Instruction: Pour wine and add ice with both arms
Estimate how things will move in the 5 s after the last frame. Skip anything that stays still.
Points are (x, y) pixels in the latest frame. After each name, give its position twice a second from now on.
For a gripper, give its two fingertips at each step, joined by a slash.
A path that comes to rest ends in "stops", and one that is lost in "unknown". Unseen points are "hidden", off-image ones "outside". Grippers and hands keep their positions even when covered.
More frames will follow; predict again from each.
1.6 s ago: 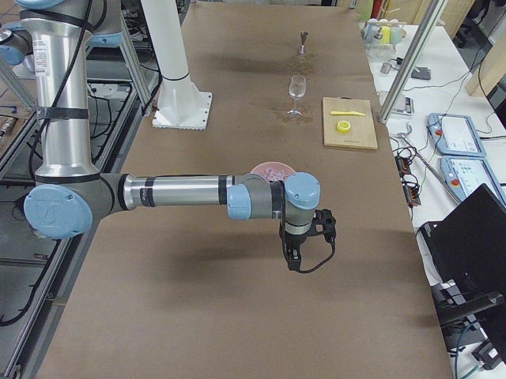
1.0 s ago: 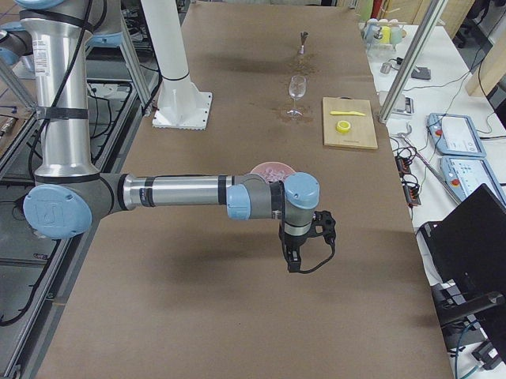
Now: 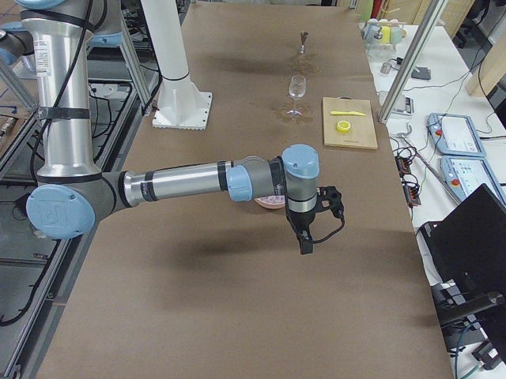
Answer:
robot's left gripper: outside outside outside outside outside outside outside (302, 6)/(308, 13) (309, 21)/(316, 28) (309, 26)/(317, 34) (305, 28)/(312, 36)

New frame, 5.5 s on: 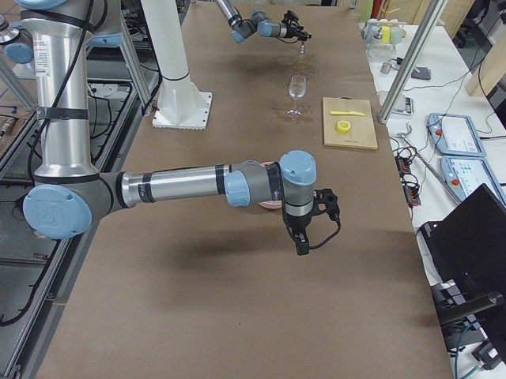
robot's left gripper: (303, 31)/(310, 38) (301, 33)/(308, 41) (300, 35)/(307, 44) (301, 38)/(307, 45) (304, 40)/(307, 43) (305, 42)/(308, 46) (305, 43)/(308, 46) (306, 43)/(308, 45) (309, 42)/(310, 44) (309, 44)/(309, 46) (299, 53)/(297, 55)

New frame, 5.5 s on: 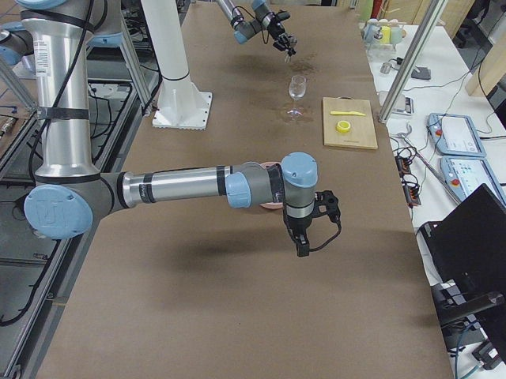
steel jigger: (290, 51) (289, 56) (289, 59) (291, 61) (291, 63) (290, 64) (288, 66) stops
robot's left gripper: (294, 56)/(291, 58) (291, 65)/(287, 66) (294, 70)/(290, 71) (295, 69)/(291, 71) (296, 72)/(292, 73) (293, 72)/(289, 74) (289, 74)/(285, 77) stops

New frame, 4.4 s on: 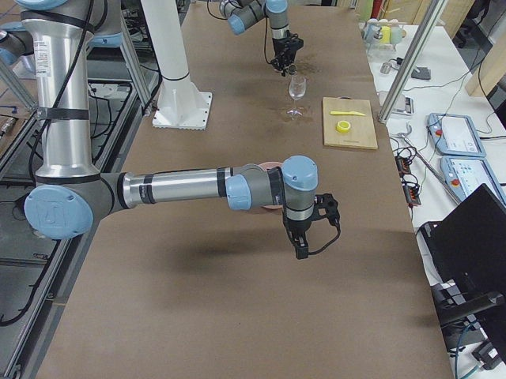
steel jigger: (285, 69) (285, 68) (285, 68) (286, 67) (288, 67) (290, 66) (293, 66) (294, 65) (296, 62) (303, 53) (307, 45)
robot's left gripper: (287, 76)/(284, 78) (288, 75)/(284, 77) (288, 73)/(284, 76) (289, 72)/(285, 75) (291, 71)/(287, 74) (294, 69)/(289, 72) (296, 67)/(292, 70) (298, 66)/(294, 69) (300, 66)/(296, 69) (306, 57)/(302, 60) (308, 51)/(305, 54)

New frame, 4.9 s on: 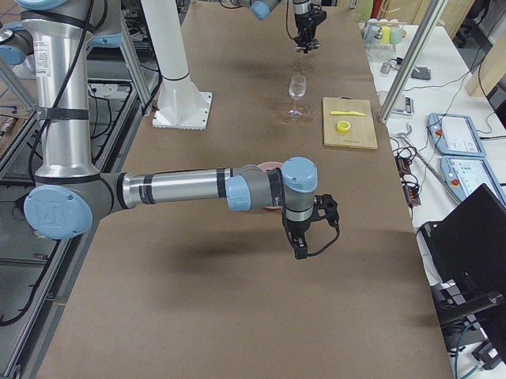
steel jigger: (308, 47) (306, 39) (306, 31) (311, 25) (309, 26) (305, 29) (305, 33) (305, 37) stops
robot's left gripper: (308, 52)/(305, 55) (304, 46)/(302, 48) (308, 36)/(308, 38) (314, 28)/(316, 30) (310, 22)/(312, 24) (306, 28)/(308, 31) (308, 31)/(309, 34) (305, 29)/(310, 36) (306, 27)/(309, 36) (303, 28)/(305, 37) (300, 31)/(300, 39)

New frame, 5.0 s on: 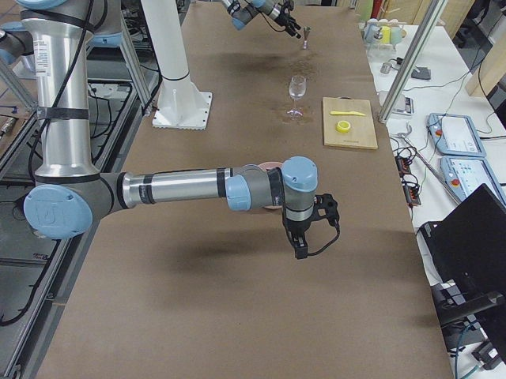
robot's left gripper: (300, 32)/(299, 40) (299, 27)/(297, 34) (295, 13)/(291, 22) outside/(288, 5) outside outside stops
robot's right gripper: (292, 230)/(299, 256) (292, 230)/(299, 256) (292, 231)/(298, 256) (290, 234)/(296, 260) (291, 238)/(298, 264) (290, 238)/(297, 264) (296, 227)/(305, 251) (294, 176)/(301, 197) (281, 162)/(283, 179) (274, 166)/(276, 179) (272, 175)/(273, 184)

